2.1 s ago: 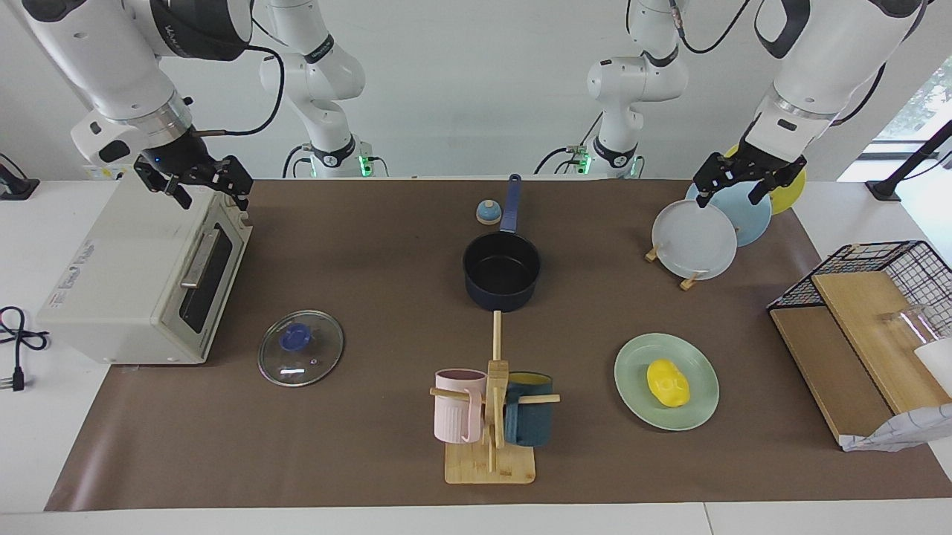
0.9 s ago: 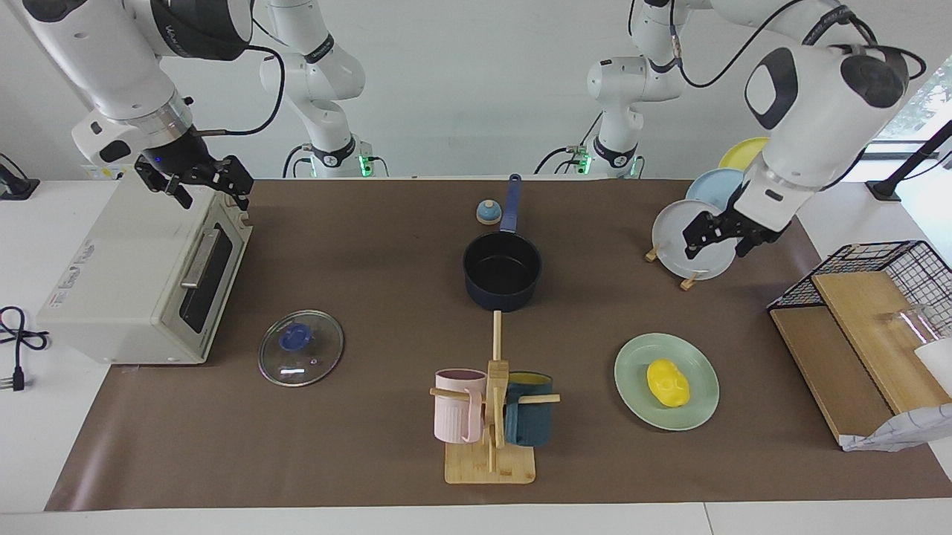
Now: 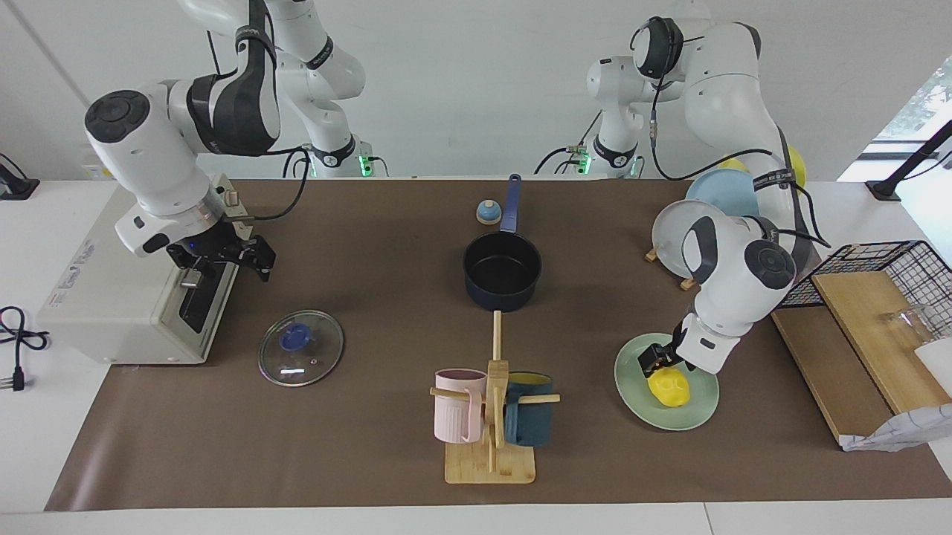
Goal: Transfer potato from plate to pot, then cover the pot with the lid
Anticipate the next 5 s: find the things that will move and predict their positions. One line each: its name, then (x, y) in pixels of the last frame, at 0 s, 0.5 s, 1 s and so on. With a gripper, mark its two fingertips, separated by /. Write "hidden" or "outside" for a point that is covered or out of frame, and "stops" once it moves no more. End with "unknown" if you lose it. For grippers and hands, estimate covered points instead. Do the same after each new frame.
yellow potato: (668, 383) (669, 385) (671, 386) (671, 387) (669, 356) (592, 262) (528, 256) (507, 260) (503, 263) stops
glass lid with blue knob: (300, 348) (300, 348) (300, 348) (300, 348) (300, 348) (300, 348) (300, 348) (300, 348) (312, 340) (333, 325) (353, 309)
robot's left gripper: (650, 374)/(690, 367) (655, 387)/(696, 379) (653, 392)/(693, 384) (659, 394)/(686, 388) (660, 370)/(687, 363) (577, 271)/(605, 262) (503, 262)/(529, 256) (491, 267)/(516, 262) (485, 271)/(510, 267) (487, 272)/(512, 269) (483, 270)/(520, 267)
robot's right gripper: (214, 278)/(264, 278) (228, 297)/(276, 297) (248, 314)/(296, 307) (267, 333)/(313, 322) (272, 346)/(316, 332) (272, 348)/(316, 334) (275, 349)/(315, 336) (281, 348)/(311, 339) (283, 343)/(313, 333) (314, 324)/(345, 314) (332, 307)/(363, 297)

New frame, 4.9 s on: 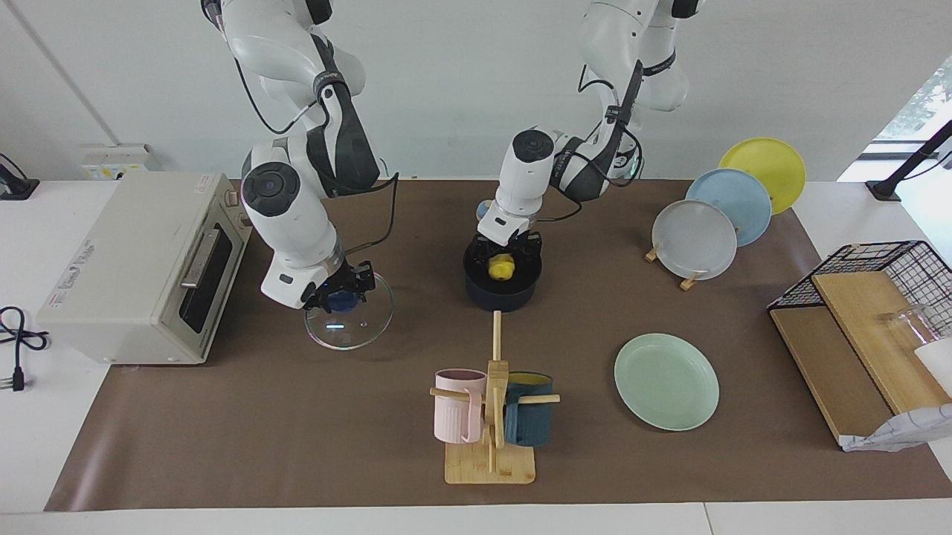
glass lid with blue knob: (348, 311) (365, 303) (429, 282) (489, 260) (503, 256) stops
robot's left gripper: (482, 270)/(518, 268) (511, 257)/(551, 254) (608, 217)/(654, 215) (681, 202)/(730, 202) (697, 190)/(747, 189) (697, 198)/(747, 197) stops
robot's right gripper: (330, 309)/(361, 299) (348, 301)/(379, 292) (412, 277)/(443, 274) (475, 253)/(505, 253) (491, 248)/(520, 247) (490, 251)/(518, 249) (488, 253)/(516, 251) (485, 254)/(520, 251) (468, 256)/(512, 255) (352, 241)/(404, 242) (251, 216)/(306, 214)

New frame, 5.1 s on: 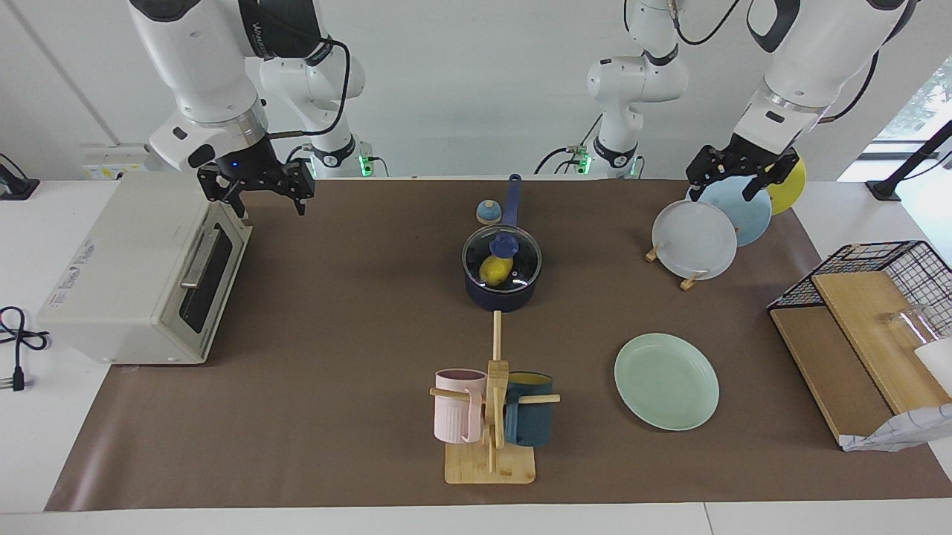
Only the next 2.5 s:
robot's right gripper: (244, 213)/(300, 212) (192, 204)/(247, 205) (206, 205)/(260, 204) (214, 201)/(268, 201) (207, 195)/(261, 195) (201, 183)/(254, 183)

